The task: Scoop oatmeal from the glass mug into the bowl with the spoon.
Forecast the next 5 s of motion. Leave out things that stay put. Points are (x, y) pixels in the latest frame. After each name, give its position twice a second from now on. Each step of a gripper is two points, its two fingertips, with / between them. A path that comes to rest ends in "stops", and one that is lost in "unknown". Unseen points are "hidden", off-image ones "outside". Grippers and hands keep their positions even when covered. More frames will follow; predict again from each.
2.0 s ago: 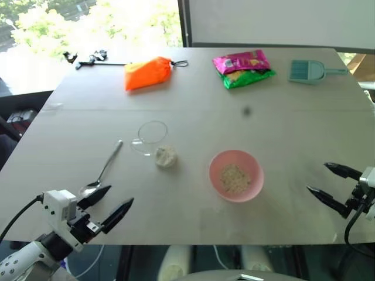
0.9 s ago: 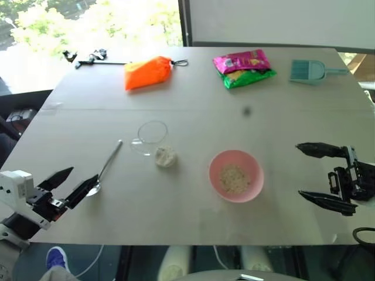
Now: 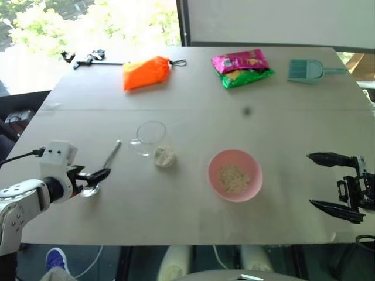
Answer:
metal spoon: (101, 172) (99, 170) (76, 156) (100, 93) (199, 61) (223, 62) (221, 66) (231, 61) (244, 56) (256, 68) (259, 71)
left gripper: (85, 167)/(111, 169) (103, 165)/(105, 167) (78, 149)/(82, 150) (101, 87)/(105, 90) (197, 60)/(200, 64) (221, 61)/(223, 64) (219, 66)/(221, 70) (173, 71)/(182, 76) (115, 77)/(132, 84) (93, 155)/(112, 158) (118, 141)/(137, 146)
right gripper: (306, 155)/(309, 200) (309, 160)/(310, 204) (307, 136)/(296, 171) (280, 103)/(268, 124) (237, 66)/(230, 67) (226, 43)/(217, 45) (233, 50)/(229, 53) (244, 45)/(240, 48) (258, 38)/(255, 41) (271, 52)/(268, 55) (274, 56)/(271, 59)

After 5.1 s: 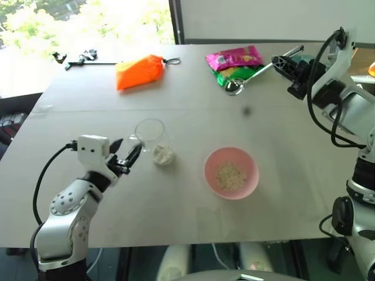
metal spoon: (260, 72) (256, 71) (251, 68) (246, 66) (226, 87) (214, 103) (211, 104) (215, 96) (224, 87) (228, 83) (231, 81)
clear glass mug: (156, 144) (164, 134) (174, 121) (184, 108) (200, 106) (206, 105) (205, 107) (205, 109) (206, 111) (207, 115) (206, 119)
portion of oatmeal flakes: (166, 156) (172, 147) (179, 134) (186, 122) (199, 120) (204, 118) (202, 120) (202, 117) (205, 109) (209, 107) (211, 106)
left gripper: (123, 138)/(142, 143) (135, 125)/(150, 130) (150, 110)/(160, 113) (166, 94)/(170, 97) (183, 89)/(187, 91) (190, 85)/(194, 87) (189, 87)/(194, 89) (189, 88)/(193, 90) (189, 92)/(193, 94) (189, 97)/(193, 99) (188, 102)/(193, 104)
right gripper: (275, 57)/(271, 60) (270, 55)/(267, 58) (265, 51)/(262, 54) (260, 47)/(256, 50) (233, 73)/(230, 76) (216, 92)/(213, 96) (213, 93)/(210, 96) (218, 82)/(215, 85) (232, 69)/(229, 72) (239, 62)/(236, 65) (241, 58)/(239, 61)

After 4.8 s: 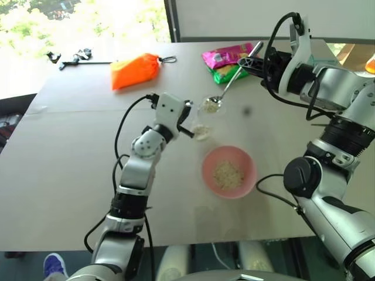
metal spoon: (230, 81) (233, 80) (230, 87) (239, 91) (247, 94) (251, 98) (252, 102) (260, 122) (253, 145) (247, 149) (250, 124)
clear glass mug: (206, 118) (206, 121) (207, 120) (210, 124) (213, 127) (214, 130) (212, 131) (211, 130) (208, 128) (206, 127) (204, 127)
portion of oatmeal flakes: (210, 107) (212, 105) (210, 110) (218, 114) (225, 118) (227, 123) (228, 128) (235, 149) (233, 170) (231, 176) (231, 177)
left gripper: (189, 100)/(193, 102) (188, 104)/(192, 107) (190, 102)/(194, 104) (195, 104)/(198, 107) (199, 107)/(202, 110) (202, 107)/(205, 110) (202, 108)/(205, 111) (200, 106)/(203, 109) (197, 104)/(200, 107) (195, 102)/(197, 105) (192, 104)/(194, 107)
right gripper: (240, 59)/(238, 62) (243, 57)/(240, 60) (241, 64)/(238, 67) (250, 67)/(247, 70) (259, 71)/(257, 74) (264, 73)/(261, 76) (266, 77)/(263, 80) (269, 99)/(266, 101) (258, 125)/(255, 128) (248, 134)/(245, 138) (257, 104)/(253, 107)

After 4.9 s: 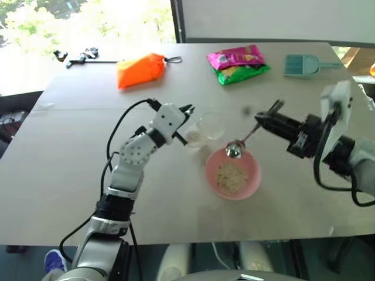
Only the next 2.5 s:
metal spoon: (251, 133) (243, 91) (215, 103) (177, 112) (142, 114) (149, 120)
clear glass mug: (204, 128) (203, 122) (194, 118) (170, 114) (139, 121) (146, 124)
left gripper: (192, 105)/(195, 108) (189, 100)/(192, 102) (176, 102)/(180, 104) (149, 106)/(154, 108) (117, 118)/(123, 118) (104, 120)/(132, 124)
right gripper: (258, 114)/(254, 117) (253, 66)/(250, 68) (248, 73)/(236, 84) (256, 88)/(238, 107) (295, 129)/(274, 145) (291, 135)/(270, 152)

